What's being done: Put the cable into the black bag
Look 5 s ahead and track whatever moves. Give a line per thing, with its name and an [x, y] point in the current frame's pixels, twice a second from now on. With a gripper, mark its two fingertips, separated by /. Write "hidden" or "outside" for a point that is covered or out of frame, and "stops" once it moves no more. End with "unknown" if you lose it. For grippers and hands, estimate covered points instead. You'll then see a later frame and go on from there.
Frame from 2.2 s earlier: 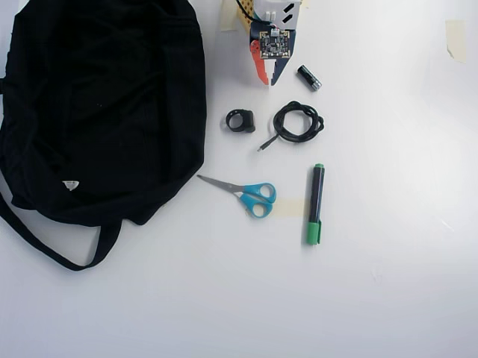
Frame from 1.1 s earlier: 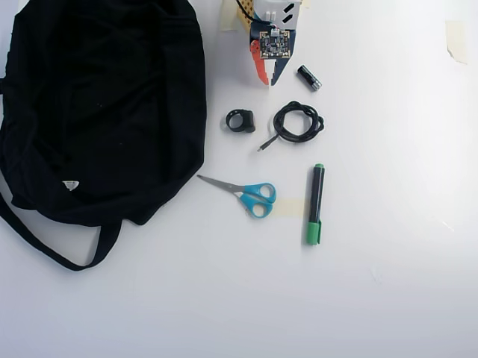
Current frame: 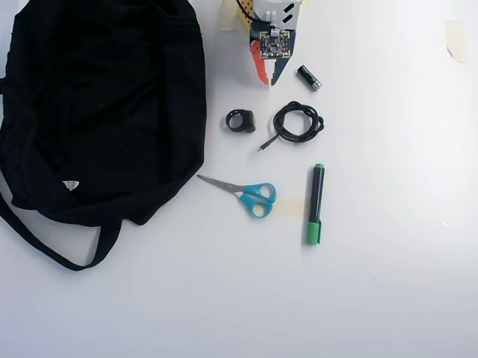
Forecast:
orange and blue gripper: [267, 84]/[273, 85] [268, 94]/[273, 94] [280, 110]/[287, 111] [301, 142]/[308, 143] [289, 170]/[298, 171] [283, 187]/[292, 188] [297, 158]/[306, 159] [294, 123]/[302, 124] [291, 99]/[299, 99] [297, 92]/[304, 89] [281, 104]/[301, 93]

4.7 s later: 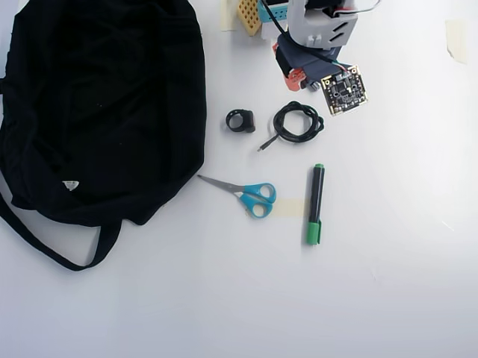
coiled black cable: [297, 124] [297, 124] [297, 124] [297, 124] [297, 124] [297, 124] [297, 124] [297, 124] [297, 124] [307, 126] [313, 128]
orange and blue gripper: [295, 90]/[302, 87] [272, 114]/[301, 98] [257, 129]/[300, 107] [258, 134]/[303, 113] [259, 135]/[304, 116] [260, 134]/[305, 117] [261, 136]/[305, 119] [259, 139]/[303, 123] [266, 139]/[302, 125] [285, 133]/[302, 125] [297, 129]/[303, 127]

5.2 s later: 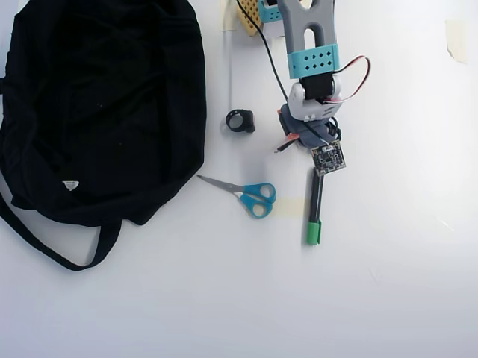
coiled black cable: [314, 128] [321, 122] [308, 114] [259, 103] [194, 89] [129, 75] [119, 77] stops
orange and blue gripper: [298, 130]/[304, 127] [305, 125]/[311, 122] [291, 116]/[298, 114] [245, 98]/[250, 99] [186, 77]/[189, 81] [127, 56]/[129, 63] [114, 48]/[116, 65] [129, 53]/[140, 79] [220, 80]/[230, 93] [275, 80]/[281, 82] [276, 76]/[282, 77]

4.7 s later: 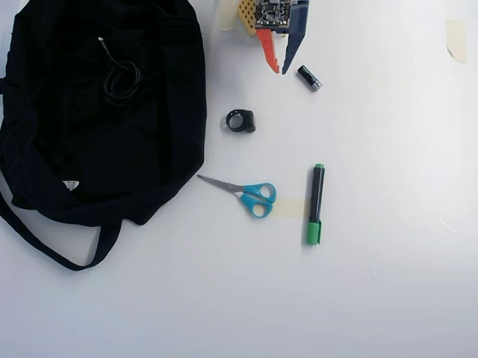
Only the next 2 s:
orange and blue gripper: [278, 72]/[284, 74] [274, 78]/[280, 79] [271, 84]/[277, 84] stops

